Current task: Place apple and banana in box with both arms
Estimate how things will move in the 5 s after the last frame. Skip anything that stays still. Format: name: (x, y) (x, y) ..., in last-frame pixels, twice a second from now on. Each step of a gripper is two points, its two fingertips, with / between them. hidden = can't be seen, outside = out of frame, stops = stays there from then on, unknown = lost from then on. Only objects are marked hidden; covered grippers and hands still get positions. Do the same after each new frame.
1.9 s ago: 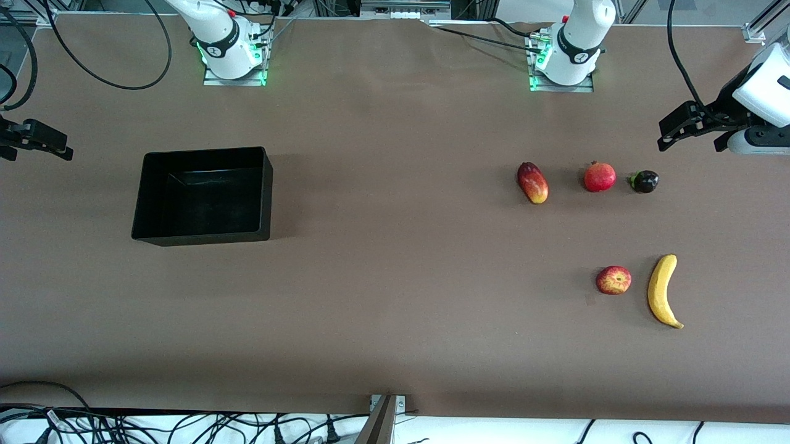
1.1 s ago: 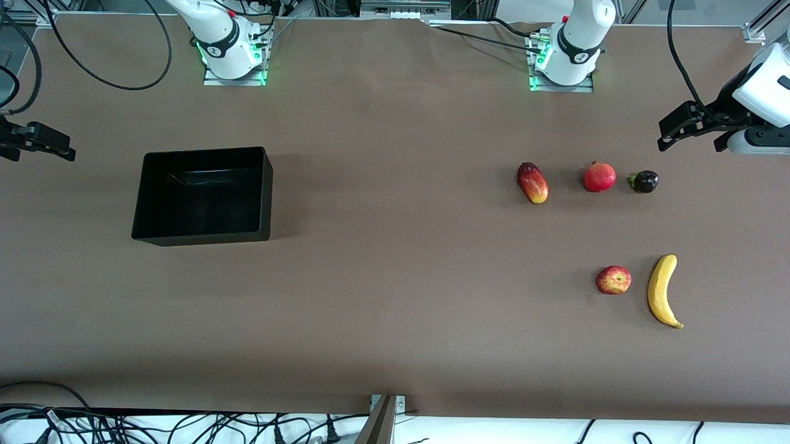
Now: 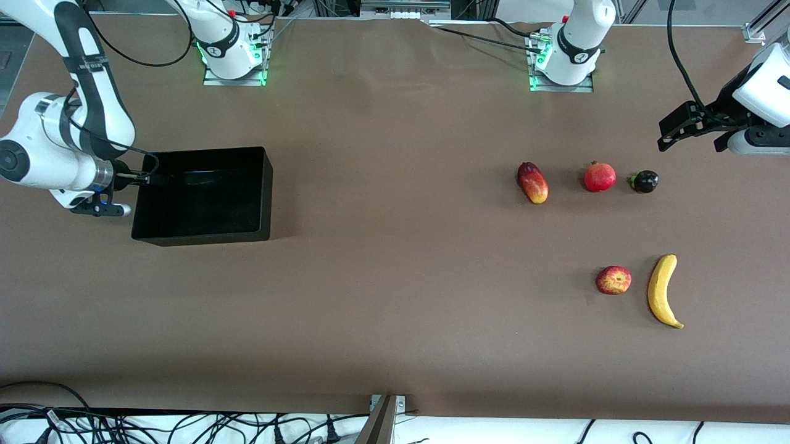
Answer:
black box: (202, 196) (202, 196) (211, 199) (240, 208) (343, 220) (438, 242) (466, 227) stops
robot's left gripper: (660, 148)/(712, 148) (660, 148)/(712, 148) (660, 148)/(713, 148) (660, 148)/(713, 148) (660, 148)/(712, 149) (659, 151)/(711, 151) (664, 152)/(715, 152) (662, 157)/(712, 157) (646, 259)/(690, 260) (621, 303)/(660, 305) (606, 312)/(642, 315)
robot's right gripper: (132, 179)/(163, 181) (137, 180)/(159, 181) (146, 184)/(148, 184) (166, 188)/(168, 188) (283, 192)/(285, 192) (384, 212)/(386, 213) (407, 201)/(409, 201) (400, 203)/(410, 203) (368, 189)/(403, 188) (266, 193)/(307, 197) (157, 185)/(203, 185)

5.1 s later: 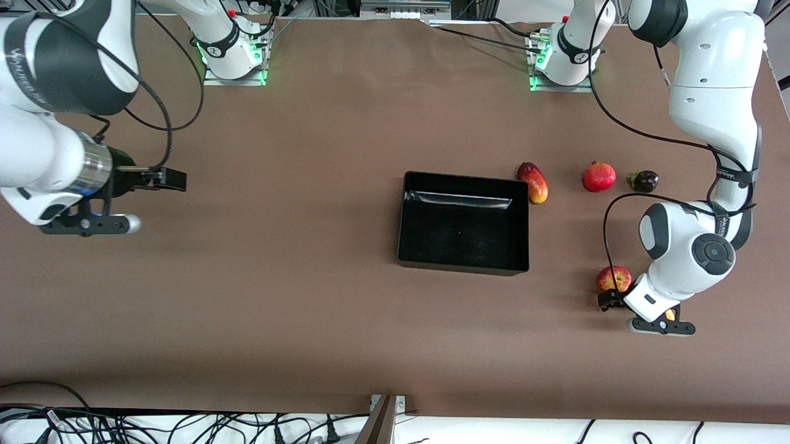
red-yellow apple: (614, 280) (614, 280) (614, 280) (611, 278) (595, 264) (579, 250) hidden hidden hidden hidden hidden
robot's left gripper: (604, 309)/(640, 312) (601, 299)/(635, 301) (600, 287)/(634, 290) (596, 281)/(626, 282) (595, 284)/(619, 282) (561, 250)/(588, 249) (474, 219)/(501, 216) (442, 209)/(466, 207) (436, 211)/(459, 210) stops
robot's right gripper: (135, 185)/(182, 185) (110, 203)/(156, 202) (104, 198)/(148, 194) (87, 171)/(132, 169) (73, 167)/(118, 167) (70, 167)/(116, 167) (67, 167)/(113, 167) stops

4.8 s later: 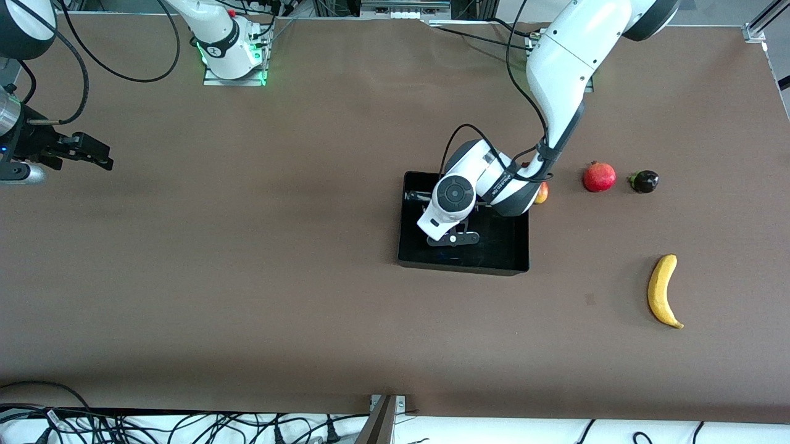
yellow banana: (662, 291) (662, 291) (662, 291) (662, 291) (662, 291) (662, 291) (662, 291) (662, 287) (631, 261) (546, 237) (500, 218)
robot's left gripper: (432, 214)/(463, 212) (437, 221)/(469, 214) (481, 231)/(517, 221) (617, 261)/(658, 262) (660, 281)/(700, 291) (653, 292)/(691, 302) (645, 289)/(679, 298) (649, 290)/(662, 292) (616, 269)/(630, 269) (534, 249)/(548, 248) (488, 229)/(502, 227)

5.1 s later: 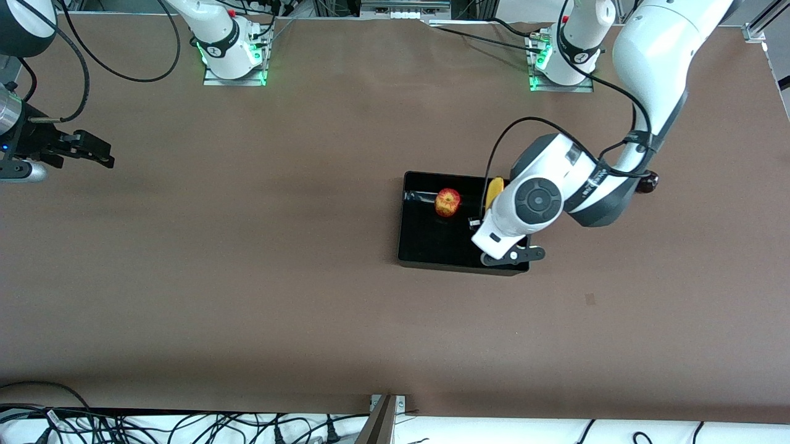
yellow banana: (494, 216) (484, 215) (484, 220) (484, 224) (486, 228) (487, 232) stops
robot's left gripper: (484, 226)/(498, 224) (473, 224)/(486, 222) (468, 227)/(480, 226) (474, 235)/(486, 233) (474, 239)/(486, 237) (474, 239)/(488, 238) (471, 239)/(499, 235) (510, 236)/(547, 226) (615, 209)/(658, 191) (674, 162)/(727, 147) (687, 143)/(745, 135)
robot's right gripper: (63, 163)/(110, 164) (64, 163)/(110, 164) (64, 164)/(110, 164) (65, 164)/(111, 164) (64, 164)/(111, 164) (65, 164)/(111, 164) (68, 167)/(113, 167) (58, 164)/(104, 164) (48, 162)/(94, 163) (45, 157)/(92, 157) (47, 149)/(93, 152)

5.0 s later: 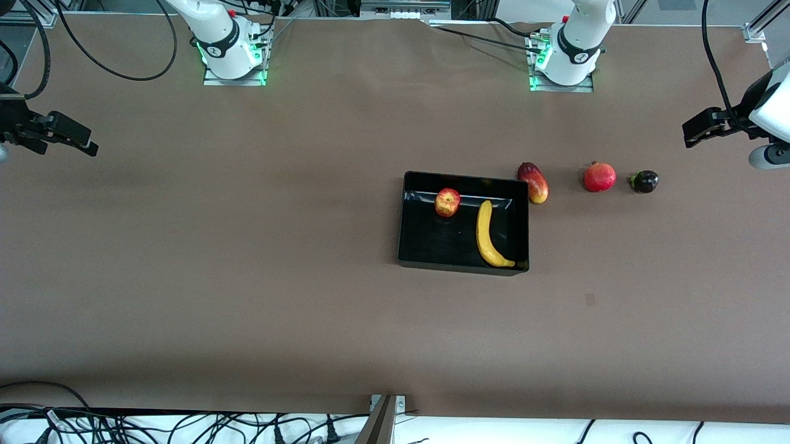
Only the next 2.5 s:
robot's left gripper: (687, 143)/(745, 135) (692, 126)/(748, 125) (686, 112)/(743, 111) (675, 107)/(729, 106) (668, 106)/(721, 106) (667, 109)/(719, 109)

